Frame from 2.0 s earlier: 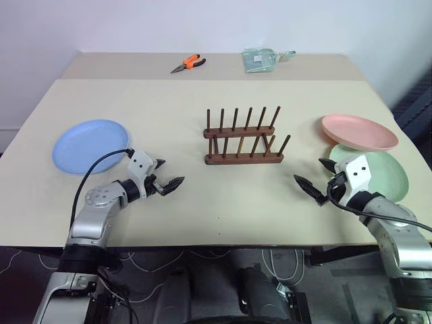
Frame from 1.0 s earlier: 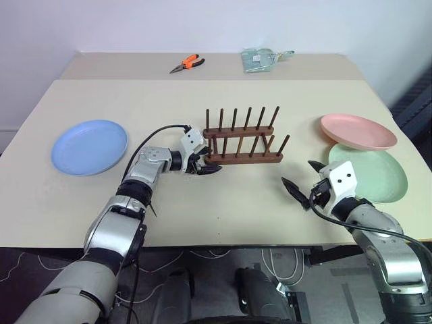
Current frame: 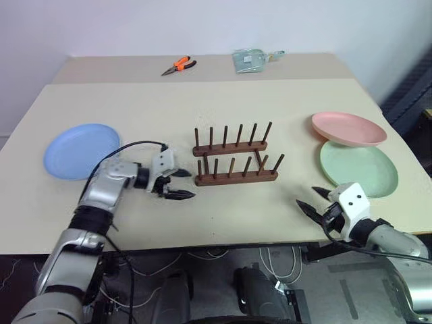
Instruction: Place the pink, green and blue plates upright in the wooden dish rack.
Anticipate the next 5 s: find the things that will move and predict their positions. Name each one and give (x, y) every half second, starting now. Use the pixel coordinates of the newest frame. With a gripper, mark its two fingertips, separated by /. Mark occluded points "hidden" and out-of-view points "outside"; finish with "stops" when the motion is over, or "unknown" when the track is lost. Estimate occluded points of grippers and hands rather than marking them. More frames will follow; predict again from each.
wooden dish rack: (237, 159) (237, 154) (237, 147) (238, 141) (238, 141) (242, 141) stops
pink plate: (350, 129) (350, 129) (350, 129) (350, 129) (358, 100) (293, 53) (288, 80) (283, 118) stops
green plate: (360, 168) (360, 168) (360, 168) (360, 168) (361, 169) (366, 171) (366, 171) (366, 171) (366, 171) (376, 170) (395, 7)
left gripper: (196, 195)/(192, 174) (193, 195)/(190, 185) (193, 191)/(190, 183) (193, 186)/(190, 181) (209, 182)/(208, 176) (206, 172)/(203, 166) (206, 171)/(204, 165) (204, 171)/(201, 165) (207, 171)/(205, 165) (221, 171)/(219, 165) (210, 165)/(208, 161)
right gripper: (296, 199)/(311, 187) (311, 183)/(317, 176) (335, 163)/(341, 156) (358, 143)/(365, 135) (343, 134)/(348, 130) (281, 90)/(297, 86) (284, 102)/(299, 98) (280, 114)/(298, 103) (321, 181)/(346, 161) (346, 184)/(355, 175) (361, 26)/(379, 22)

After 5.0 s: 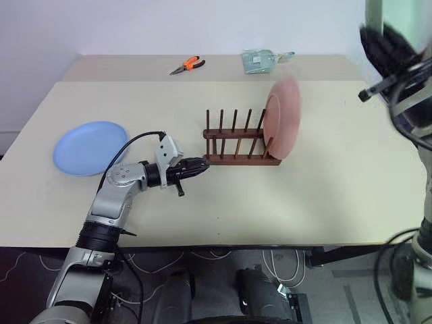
green plate: (395, 7) (263, 67) (257, 90) (250, 112) (248, 117) stops
blue plate: (90, 148) (90, 148) (89, 148) (88, 148) (88, 148) (90, 146) (153, 77) (166, 68) (180, 58) (198, 65) (204, 83)
left gripper: (210, 165)/(208, 161) (202, 156)/(199, 151) (189, 150)/(178, 139) (176, 145)/(157, 128) (54, 144)/(34, 143) (64, 162)/(57, 157) (115, 78)/(113, 68) (126, 94)/(118, 85) (137, 110)/(122, 101) (151, 130)/(132, 122) (163, 144)/(146, 133)
right gripper: (361, 26)/(379, 22) (265, 54)/(273, 53) (255, 64)/(274, 49) (246, 74)/(276, 44) (197, 149)/(215, 110) (194, 146)/(213, 107) (194, 152)/(206, 110) (190, 119)/(203, 92) (185, 86)/(201, 73) (189, 67)/(205, 67) (194, 60)/(215, 57)

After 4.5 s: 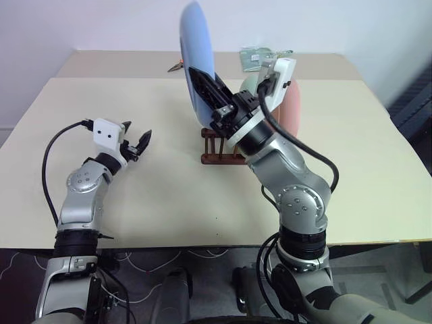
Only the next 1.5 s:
blue plate: (198, 65) (204, 83) (209, 102) (215, 117)
left gripper: (151, 130)/(132, 122) (163, 144)/(146, 133) (176, 159)/(161, 145) (184, 167)/(171, 151)
right gripper: (189, 67)/(205, 67) (194, 60)/(215, 57) (198, 53)/(225, 48) (217, 34)/(251, 17)

